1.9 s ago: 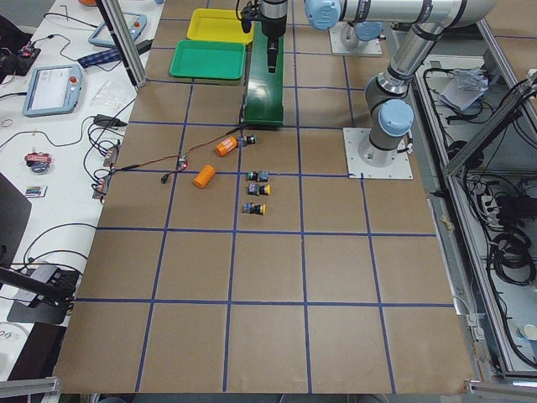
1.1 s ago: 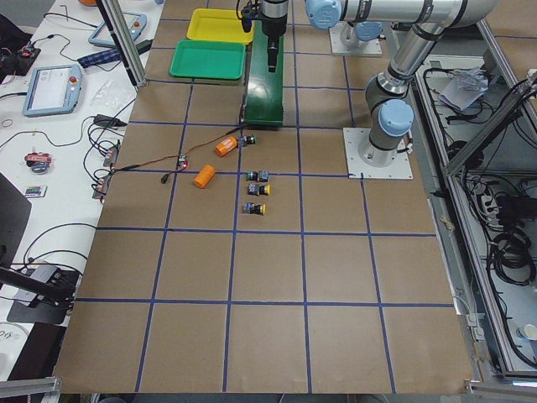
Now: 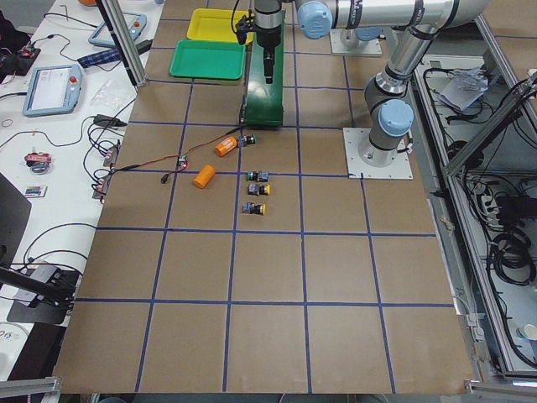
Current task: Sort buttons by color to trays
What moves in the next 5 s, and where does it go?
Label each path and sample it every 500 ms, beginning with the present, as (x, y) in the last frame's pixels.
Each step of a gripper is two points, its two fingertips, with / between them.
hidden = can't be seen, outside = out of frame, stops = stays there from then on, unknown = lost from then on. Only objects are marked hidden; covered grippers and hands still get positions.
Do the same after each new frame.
robot's left gripper: (270, 84)/(271, 67) (269, 80)/(269, 63) (267, 82)/(268, 65) (251, 108)/(255, 89) (229, 142)/(238, 124) (210, 163)/(221, 146) (200, 175)/(213, 159) (198, 180)/(211, 164) stops

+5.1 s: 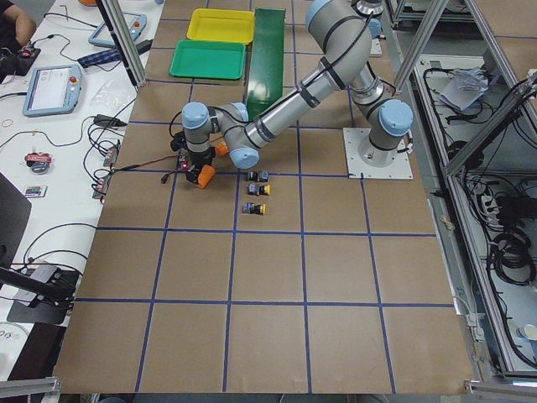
plain orange cylinder: (204, 176) (214, 155) (225, 133) (236, 121) (248, 112) (259, 103) (260, 102) (261, 100) (261, 99) hidden hidden
robot's left gripper: (198, 183)/(209, 168) (203, 172)/(212, 156) (222, 139)/(226, 122) (244, 111)/(245, 96) (254, 109)/(256, 94) (256, 111)/(258, 97) (258, 111)/(260, 96) (254, 103)/(257, 88) (235, 121)/(242, 104) (226, 144)/(238, 129) (221, 151)/(234, 135)

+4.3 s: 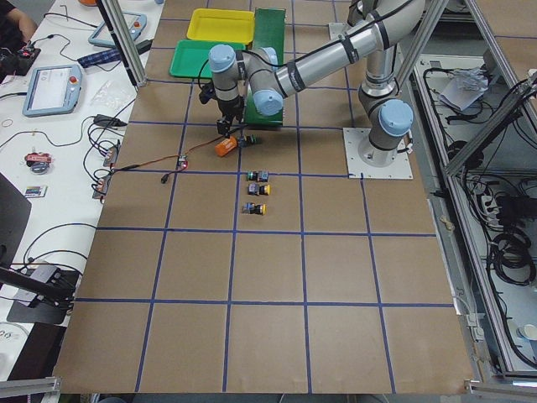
plain orange cylinder: hidden hidden hidden (263, 84) (263, 81) (263, 78) (263, 76) hidden hidden (265, 65) (265, 63)
orange cylinder with white print: (226, 146) (226, 146) (226, 146) (227, 146) (227, 145) (226, 144) (226, 142) (229, 129) (244, 117) (259, 105) (262, 103)
robot's left gripper: (228, 138)/(239, 122) (223, 150)/(235, 135) (220, 152)/(232, 136) (220, 151)/(232, 136) (222, 152)/(234, 137) (222, 153)/(233, 139) (220, 150)/(231, 135) (226, 138)/(233, 121) (250, 118)/(252, 102) (262, 111)/(263, 94) (263, 112)/(264, 96)

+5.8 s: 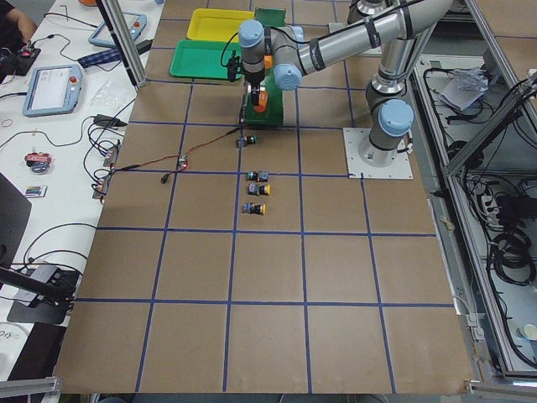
plain orange cylinder: (266, 59) (266, 55) (266, 52) (267, 50) (267, 47) (267, 44) (267, 41) (267, 39) (267, 36) (268, 33) (268, 31)
green push button: (246, 140) (246, 140) (246, 140) (246, 140) (245, 140) (245, 139) (244, 139) (249, 128) (255, 116) (260, 106) (261, 106)
robot's left gripper: (257, 105)/(258, 87) (248, 116)/(247, 97) (245, 133)/(242, 114) (241, 148)/(235, 130) (242, 150)/(235, 133) (243, 149)/(238, 136) (239, 144)/(237, 138) (240, 128)/(239, 121) (247, 107)/(248, 101) (255, 110)/(256, 104) (257, 111)/(258, 105)

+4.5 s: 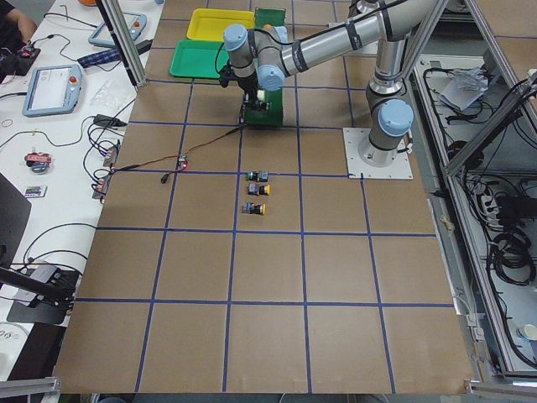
plain orange cylinder: (268, 34) (268, 31) (268, 28) (268, 26) (268, 24) (268, 22) (268, 19) (268, 16) (269, 14) (269, 11) (269, 9)
orange cylinder with white print: hidden hidden hidden hidden hidden (264, 55) (265, 53) (265, 51) (265, 48) (266, 45) (266, 43)
green push button: (260, 106) (261, 106) (262, 107) (262, 104) (262, 101) (262, 98) (262, 94) (262, 91) (262, 88) (262, 85) (263, 83)
robot's left gripper: (255, 109)/(256, 103) (257, 111)/(258, 105) (256, 111)/(257, 105) (254, 111)/(257, 98) (246, 110)/(249, 93) (247, 145)/(250, 127) (253, 173)/(256, 155) (255, 178)/(259, 160) (255, 180)/(260, 162) (256, 178)/(259, 167) (253, 174)/(255, 168)
robot's right gripper: (257, 1)/outside (257, 1)/outside (258, 2)/outside (258, 2)/outside (258, 2)/outside (258, 4)/outside (257, 11)/(256, 1) (258, 15)/(258, 6) (260, 21)/(260, 11) (261, 22)/(261, 13) (261, 27)/(261, 18)

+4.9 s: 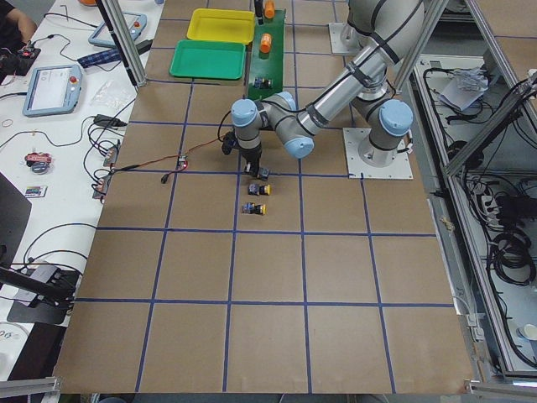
plain orange cylinder: (269, 9) (268, 7) (267, 4) (265, 2) (262, 1) (260, 1) (258, 1) (256, 2) stops
orange cylinder with white print: (266, 43) hidden hidden hidden (267, 31) (267, 30) (267, 27) (268, 25) (268, 23) (268, 21) (268, 18)
green push button: (263, 83) hidden hidden hidden hidden hidden hidden hidden hidden hidden (265, 54)
green push button: (258, 172) (255, 152) (252, 132) (249, 111) (253, 109) (256, 108) (258, 108) (260, 107) (261, 104) (262, 101) (262, 98)
robot's left gripper: (255, 176)/(257, 170) (246, 160)/(248, 154) (241, 129)/(242, 123) (246, 114)/(247, 108) (251, 112)/(252, 106) (254, 113)/(255, 107) (256, 114)/(257, 108) (255, 114)/(257, 103) (242, 113)/(245, 96) (239, 149)/(241, 129) (246, 176)/(248, 156)

